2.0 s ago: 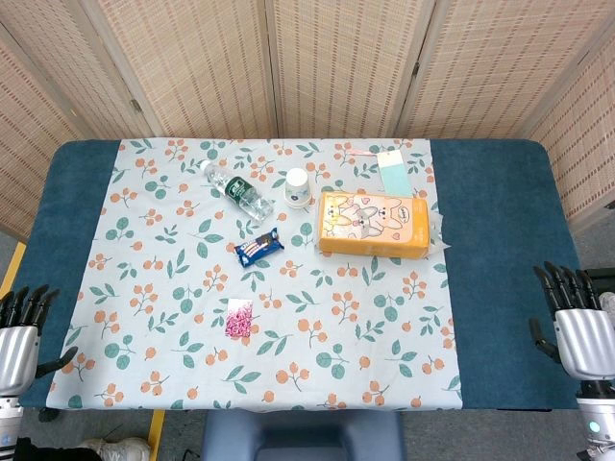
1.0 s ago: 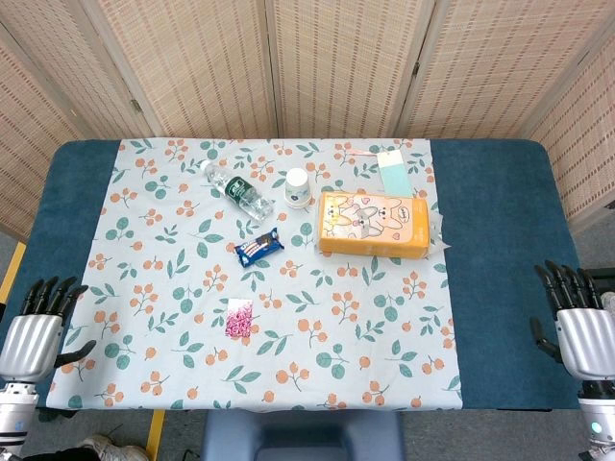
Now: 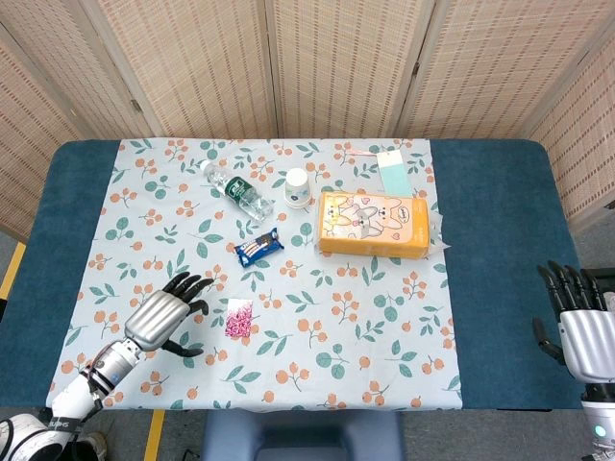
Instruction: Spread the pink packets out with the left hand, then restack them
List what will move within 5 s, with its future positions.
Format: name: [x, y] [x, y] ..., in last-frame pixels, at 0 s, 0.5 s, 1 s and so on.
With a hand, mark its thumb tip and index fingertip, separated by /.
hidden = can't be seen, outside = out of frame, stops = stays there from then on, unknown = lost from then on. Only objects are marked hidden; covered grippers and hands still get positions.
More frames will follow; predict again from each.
pink patterned packet: [238, 318] [238, 318] [238, 318] [237, 318] [233, 317] [231, 317] [231, 317] [231, 317] [229, 317] [218, 318] [207, 320]
pink patterned packet: [238, 318] [238, 318] [238, 318] [238, 318] [237, 318] [236, 318] [236, 318] [236, 318] [234, 318] [223, 318] [211, 319]
left robot hand: [203, 352]/[206, 313] [234, 345]/[224, 313] [250, 344]/[239, 314] [259, 345]/[247, 315] [248, 343]/[235, 313] [232, 342]/[219, 312] [260, 347]/[249, 315] [262, 346]/[249, 315] [255, 346]/[241, 315] [240, 344]/[227, 313] [229, 347]/[216, 316]
right robot hand: [536, 319]/[538, 266] [536, 320]/[539, 267] [536, 321]/[539, 269] [538, 322]/[541, 270] [536, 321]/[539, 269] [539, 322]/[542, 270] [545, 323]/[549, 271] stops

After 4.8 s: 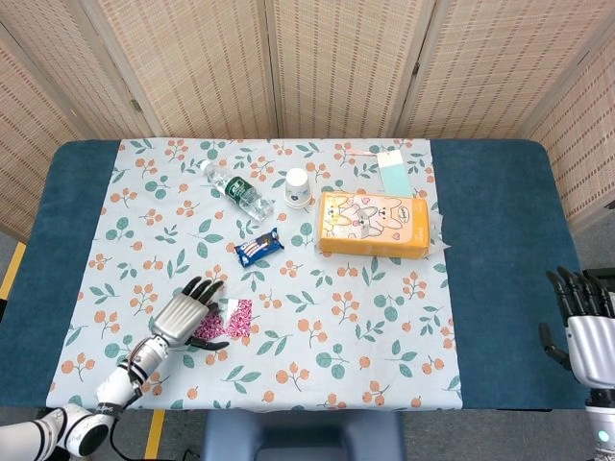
pink patterned packet: [207, 320] [207, 320] [206, 321] [200, 322] [194, 322] [193, 322] [193, 321] [189, 320] [174, 319] [163, 318] [162, 318]
pink patterned packet: [211, 319] [211, 319] [211, 320] [207, 320] [205, 321] [205, 321] [204, 321] [202, 321] stops
left robot hand: [229, 344]/[215, 314] [230, 352]/[218, 320] [229, 358]/[218, 324] [223, 357]/[210, 323] [209, 355]/[195, 321] [210, 354]/[196, 320] [216, 354]/[201, 320] [214, 354]/[198, 321] [198, 352]/[181, 320] [193, 348]/[176, 318] [175, 339]/[174, 300]

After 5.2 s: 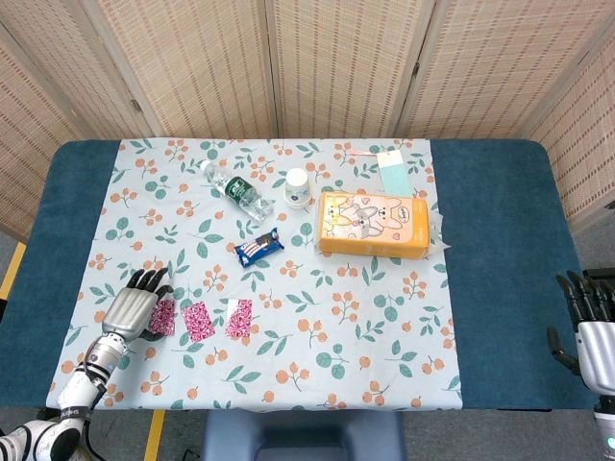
pink patterned packet: [162, 318] [162, 318] [162, 318] [162, 318] [162, 318] [162, 318] [162, 318] [165, 317] [171, 317] [194, 315] [225, 318]
left robot hand: [163, 335]/[172, 291] [161, 341]/[168, 295] [165, 340]/[170, 295] [164, 340]/[167, 296] [162, 341]/[164, 299] [161, 340]/[163, 299] [161, 340]/[162, 299] [163, 338]/[164, 298] [167, 337]/[170, 297] [185, 336]/[193, 295] [217, 339]/[225, 297]
right robot hand: [551, 328]/[557, 276] [551, 327]/[556, 275] [552, 326]/[558, 275] [552, 326]/[559, 275] [552, 327]/[558, 275] [552, 327]/[559, 276] [553, 328]/[560, 277] [555, 328]/[562, 277] [555, 327]/[562, 276] [557, 328]/[564, 276] [561, 330]/[570, 278]

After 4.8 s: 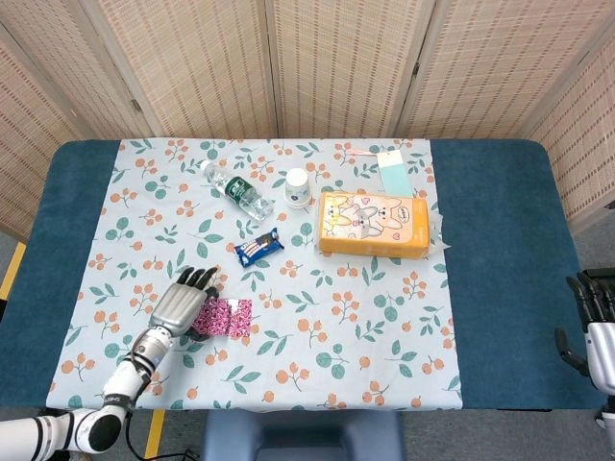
pink patterned packet: [218, 317] [235, 319] stops
pink patterned packet: [198, 322] [198, 322] [198, 322] [198, 322] [198, 322] [196, 319] [194, 319] [194, 319] [195, 317] [220, 315] [230, 318]
left robot hand: [209, 337]/[217, 296] [229, 341]/[237, 300] [227, 340]/[238, 295] [215, 342]/[228, 293] [202, 344]/[214, 295] [197, 342]/[204, 293] [192, 341]/[196, 295] [191, 340]/[194, 297] [190, 339]/[194, 296] [212, 336]/[219, 294] [224, 339]/[231, 297]

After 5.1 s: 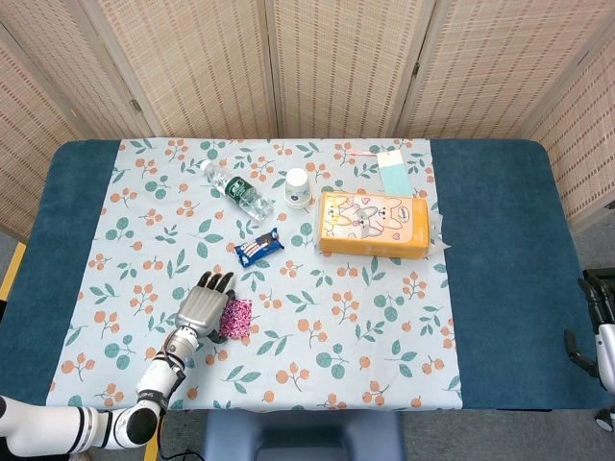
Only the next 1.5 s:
left robot hand: [226, 339]/[234, 298] [219, 335]/[226, 288] [184, 323]/[185, 272] [139, 308]/[131, 257]
right robot hand: [568, 330]/[578, 279] [569, 329]/[580, 277] [564, 325]/[575, 273] [557, 322]/[566, 269]

